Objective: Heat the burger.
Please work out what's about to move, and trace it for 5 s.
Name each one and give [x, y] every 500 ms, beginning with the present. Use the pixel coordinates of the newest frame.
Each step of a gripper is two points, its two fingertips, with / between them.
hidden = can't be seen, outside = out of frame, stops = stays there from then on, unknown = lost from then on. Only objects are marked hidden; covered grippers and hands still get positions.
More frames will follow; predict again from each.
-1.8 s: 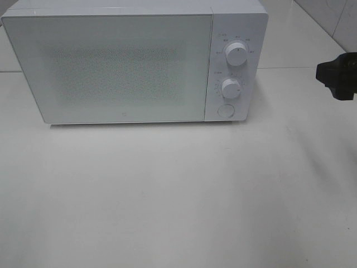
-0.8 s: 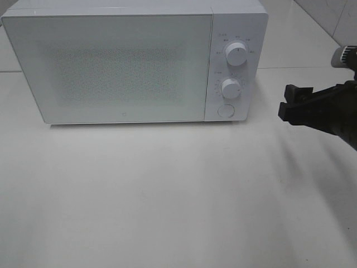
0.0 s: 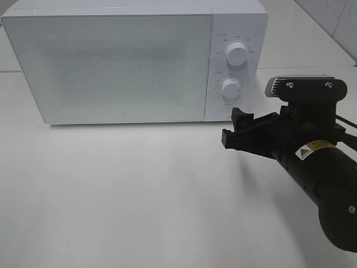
right gripper: [235, 112]/[249, 116] [244, 108]/[258, 108] [255, 114]/[256, 127] [256, 118]/[258, 128] [246, 116]/[248, 125] [237, 114]/[238, 123] [226, 113]/[227, 119] [225, 108]/[225, 114] stops

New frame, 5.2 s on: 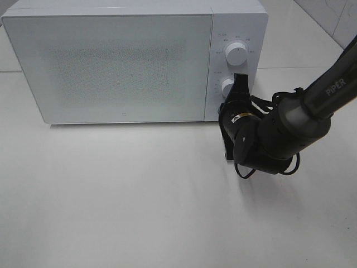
white microwave door: [114, 69] [103, 89] [85, 111] [54, 131] [35, 142] stops
right gripper: [223, 107]/[224, 113] [223, 107]/[224, 113] [222, 107]/[223, 113] [222, 106]/[223, 112] [221, 106]/[222, 113] [215, 114]/[216, 122] [206, 131]/[209, 143] [200, 153]/[204, 164] [222, 140]/[239, 141] [216, 120]/[226, 140] [201, 100]/[211, 139]

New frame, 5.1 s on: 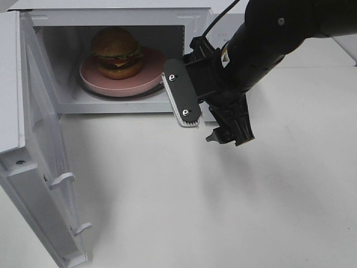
pink plate: [123, 71] [123, 71] [123, 71] [123, 71] [123, 71] [123, 71] [124, 71] [128, 74] [123, 80] [125, 87] [132, 93]
burger: [117, 53] [117, 53] [117, 53] [117, 53] [117, 53] [117, 53] [118, 53] [122, 55] [117, 60] [119, 66] [124, 71]
right gripper: [195, 95]/[207, 140] [181, 77]/[192, 123] [164, 75]/[174, 116] [152, 76]/[162, 112] [139, 80]/[148, 114] [132, 85]/[139, 113] [133, 90]/[138, 108] [134, 94]/[137, 99] [126, 100]/[128, 107] [130, 107]/[132, 114] [141, 114]/[143, 122]

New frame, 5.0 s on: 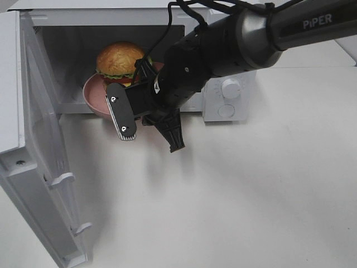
pink plate: [132, 93] [137, 98] [152, 104] [178, 114] [206, 125] [242, 134] [317, 127] [347, 114] hidden hidden hidden
burger: [124, 71] [128, 74] [143, 79] [168, 85] [196, 92] [231, 98] [309, 92] [354, 98] hidden hidden hidden
right gripper: [141, 114]/[143, 122] [149, 119]/[151, 127] [169, 126]/[171, 135] [201, 139]/[203, 148] [230, 156]/[232, 167] [260, 176]/[264, 190] [340, 162]/[343, 174] outside outside outside outside

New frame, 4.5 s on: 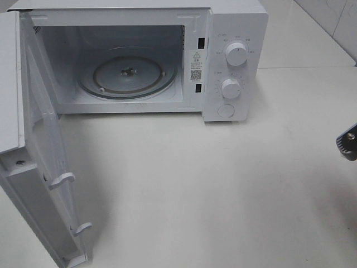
right gripper: outside outside outside [342, 203]/[335, 216] [345, 198]/[332, 215] [340, 182]/[334, 204] outside outside outside outside outside

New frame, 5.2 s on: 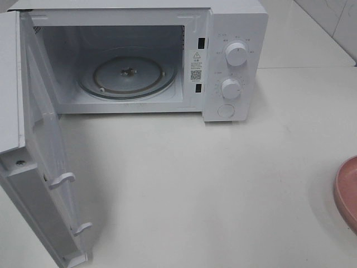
white microwave door: [35, 142] [35, 142] [35, 142] [35, 142] [35, 142] [35, 142] [35, 142] [36, 142] [73, 118] [108, 87] [114, 73]
left gripper: outside outside outside outside outside outside outside outside [62, 76]/[65, 83] [93, 67]/[95, 73] [136, 51]/[139, 57]

